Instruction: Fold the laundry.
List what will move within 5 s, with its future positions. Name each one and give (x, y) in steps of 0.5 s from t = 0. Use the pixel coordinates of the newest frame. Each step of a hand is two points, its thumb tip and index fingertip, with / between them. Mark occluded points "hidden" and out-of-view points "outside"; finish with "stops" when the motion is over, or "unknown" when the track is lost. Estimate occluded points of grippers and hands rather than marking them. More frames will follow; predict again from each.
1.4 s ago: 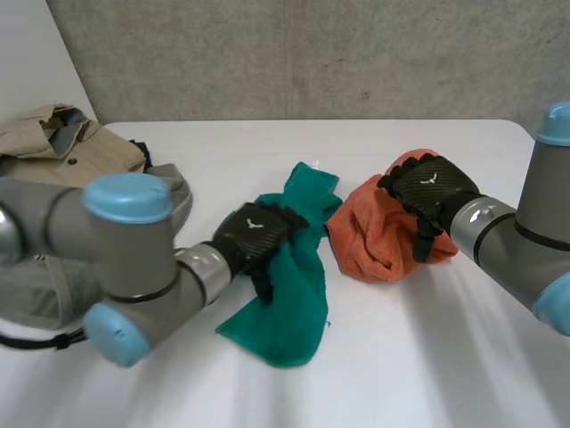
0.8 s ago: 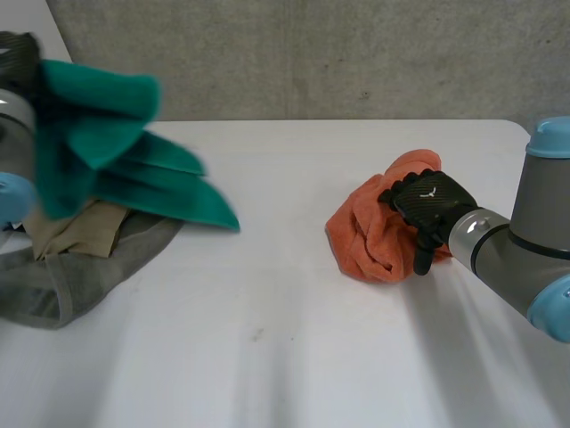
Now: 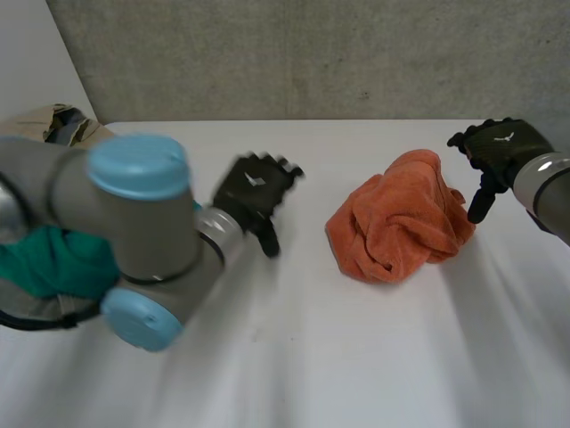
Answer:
orange towel: (399, 222) (402, 189) (366, 162) (339, 161) (372, 211) (340, 239) (328, 251) (326, 251) (323, 252) stops
left robot hand: (272, 252)/(300, 172) (257, 277)/(277, 200) (291, 284)/(299, 216) (316, 289)/(324, 229) (234, 207)/(246, 173) (227, 215)/(243, 153) (191, 291)/(211, 223) (159, 291)/(176, 250) (152, 257)/(164, 233) (151, 254)/(162, 233) (150, 251)/(160, 232)
right robot hand: (474, 218)/(450, 143) (420, 149)/(404, 106) (372, 84)/(376, 49) (361, 54)/(368, 25) (474, 152)/(463, 108) (451, 188)/(441, 123) (460, 245)/(435, 184) (464, 266)/(438, 228) (461, 268)/(438, 237) (464, 281)/(438, 245) (467, 294)/(437, 253)

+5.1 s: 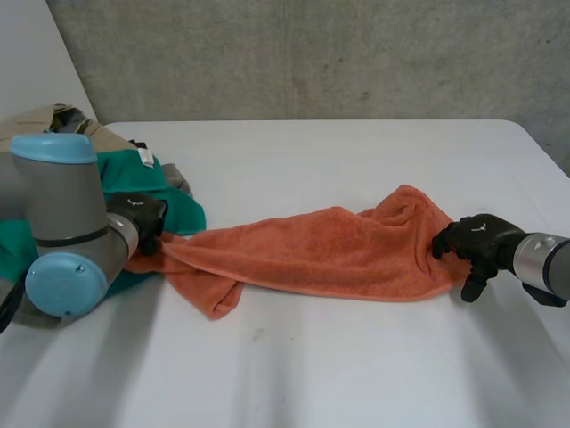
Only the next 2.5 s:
orange towel: (321, 254) (313, 247) (438, 153) (408, 169) (374, 187) (307, 181)
left robot hand: (150, 251)/(159, 232) (151, 247)/(159, 229) outside (239, 186)/(256, 110) (312, 230)/(328, 210) (235, 229)/(242, 207)
right robot hand: (468, 297)/(436, 254) (460, 252)/(442, 231) outside outside outside (445, 136)/(433, 120)

